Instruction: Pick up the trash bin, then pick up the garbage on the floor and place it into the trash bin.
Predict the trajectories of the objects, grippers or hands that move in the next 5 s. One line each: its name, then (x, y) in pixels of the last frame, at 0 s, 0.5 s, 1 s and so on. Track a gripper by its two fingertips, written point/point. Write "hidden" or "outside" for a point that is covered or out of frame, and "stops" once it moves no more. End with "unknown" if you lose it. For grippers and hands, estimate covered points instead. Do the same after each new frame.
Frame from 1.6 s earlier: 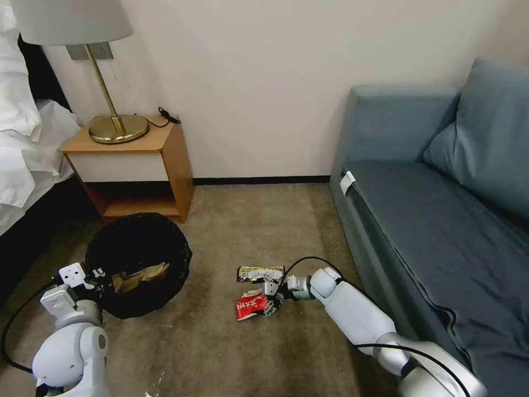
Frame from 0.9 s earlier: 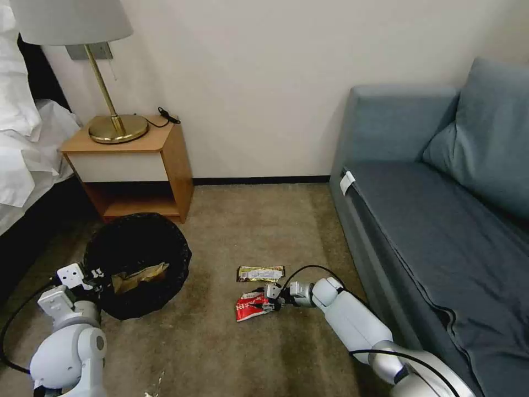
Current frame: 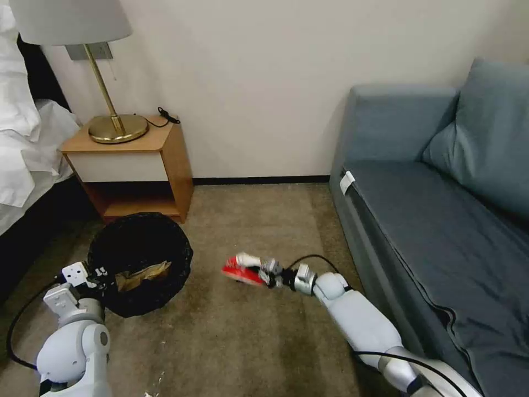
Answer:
trash bin with black liner: (140, 265) (143, 263) (147, 261) (147, 258) (147, 256) (142, 258) (139, 264) (138, 272) (140, 276) stops
red snack bag: (246, 270) (199, 238) (153, 206) (140, 213) (150, 246) (150, 261) (147, 268) (146, 276) (148, 280) stops
robot's left gripper: (98, 264)/(99, 264) (105, 259)/(105, 258) (109, 258)/(110, 258) (106, 258)/(106, 257) (107, 255)/(108, 255) (100, 258)/(100, 258) (97, 261)/(98, 261) (94, 275)/(95, 275) (98, 276)/(99, 276) (91, 281)/(92, 281) (90, 280)/(91, 280)
robot's right gripper: (247, 265)/(247, 265) (228, 193)/(228, 193) (161, 186)/(161, 186) (134, 226)/(134, 226) (151, 216)/(136, 230) (228, 162)/(202, 181) (270, 172)/(252, 192) (261, 206)/(253, 230) (272, 232)/(266, 255) (270, 260)/(262, 282) (279, 266)/(267, 287)

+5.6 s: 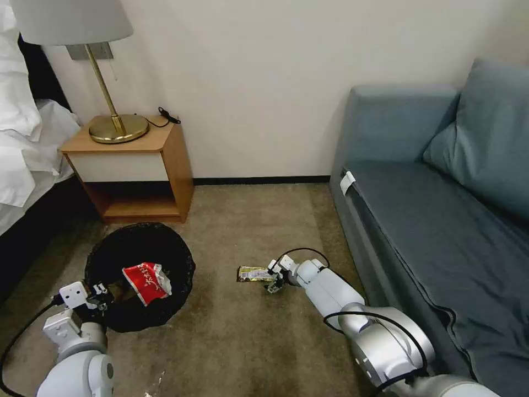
gold snack wrapper: (260, 274) (260, 274) (260, 274) (260, 274) (260, 274) (260, 274) (260, 275) (255, 275) (254, 273) (250, 273) (247, 261)
robot's right gripper: (279, 268)/(266, 287) (273, 274)/(260, 293) (275, 268)/(262, 287) (280, 268)/(266, 286) (285, 268)/(269, 285) (286, 270)/(269, 287) (282, 273)/(268, 287) (277, 278)/(270, 286) (274, 283)/(273, 284) (268, 283)/(268, 283) (254, 269)/(253, 269)

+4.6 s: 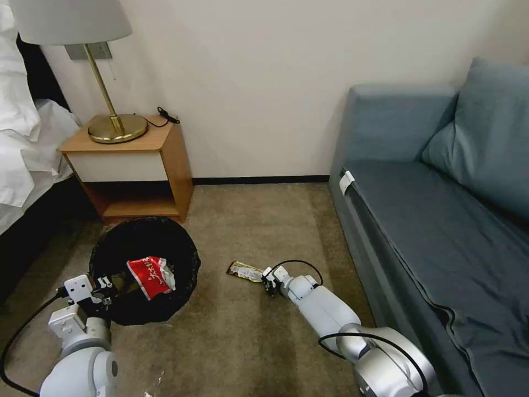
gold snack wrapper: (249, 273) (247, 258) (254, 259) stops
robot's left gripper: (99, 271)/(100, 270) (101, 269)/(102, 269) (107, 268)/(108, 268) (112, 265)/(112, 265) (112, 267)/(113, 266) (107, 269)/(108, 269) (104, 271)/(105, 270) stops
robot's right gripper: (264, 282)/(264, 282) (255, 262)/(255, 262) (270, 231)/(269, 231) (270, 231)/(270, 231) (263, 250)/(253, 257) (272, 258)/(254, 273) (277, 260)/(260, 277) (277, 263)/(261, 280) (276, 266)/(261, 280) (271, 272)/(265, 278) (267, 277)/(265, 278)

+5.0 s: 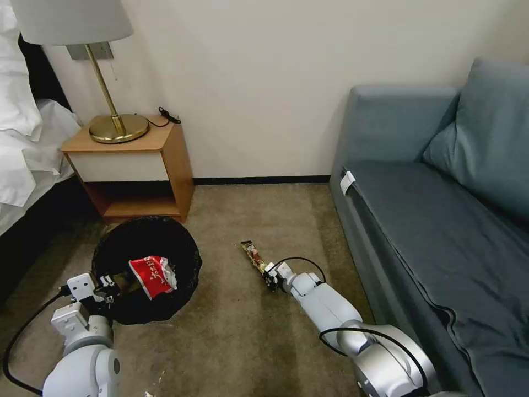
trash bin with black liner: (146, 270) (147, 270) (150, 273) (155, 270) (158, 268) (161, 266) (161, 266) (161, 266) (161, 266) (161, 267) (154, 260)
red snack bag: (153, 275) (154, 275) (156, 278) (162, 275) (166, 273) (168, 270) (168, 270) (167, 271) (166, 271) (165, 272) (159, 265)
gold snack wrapper: (255, 259) (255, 260) (255, 237) (251, 200) (217, 198) (175, 205) (165, 221) (163, 240) (160, 251) (158, 254) (150, 248)
robot's left gripper: (101, 269)/(102, 269) (102, 269)/(102, 268) (106, 275)/(107, 274) (115, 271)/(116, 271) (119, 265)/(120, 265) (123, 265)/(124, 265) (121, 266)/(122, 266) (122, 266)/(123, 265) (121, 266)/(122, 266) stops
robot's right gripper: (267, 277)/(265, 278) (265, 278)/(264, 278) (259, 255)/(259, 256) (258, 221)/(258, 221) (222, 209)/(222, 209) (187, 233)/(187, 233) (175, 259)/(175, 259) (179, 270)/(179, 270) (181, 267)/(172, 280) (186, 242)/(163, 270) (245, 183)/(214, 200)

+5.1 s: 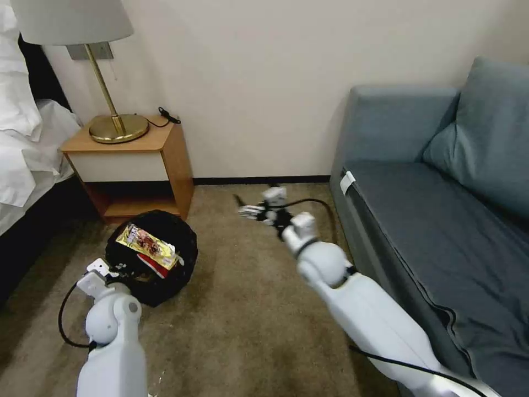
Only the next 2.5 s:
trash bin with black liner: (152, 258) (143, 251) (150, 251) stops
red snack bag: (157, 262) (146, 252) (153, 252) hidden hidden hidden
gold snack wrapper: (147, 246) (136, 240) (144, 240) (145, 236) stops
robot's left gripper: (117, 266)/(118, 265) (113, 267)/(114, 266) (122, 269)/(125, 263) (106, 268)/(122, 246) (102, 231)/(138, 223) (129, 230)/(163, 229)
robot's right gripper: (265, 181)/(235, 196) (324, 209)/(294, 217) (333, 223)/(303, 228) (330, 226)/(299, 231) (340, 219)/(308, 221) (346, 231)/(314, 231)

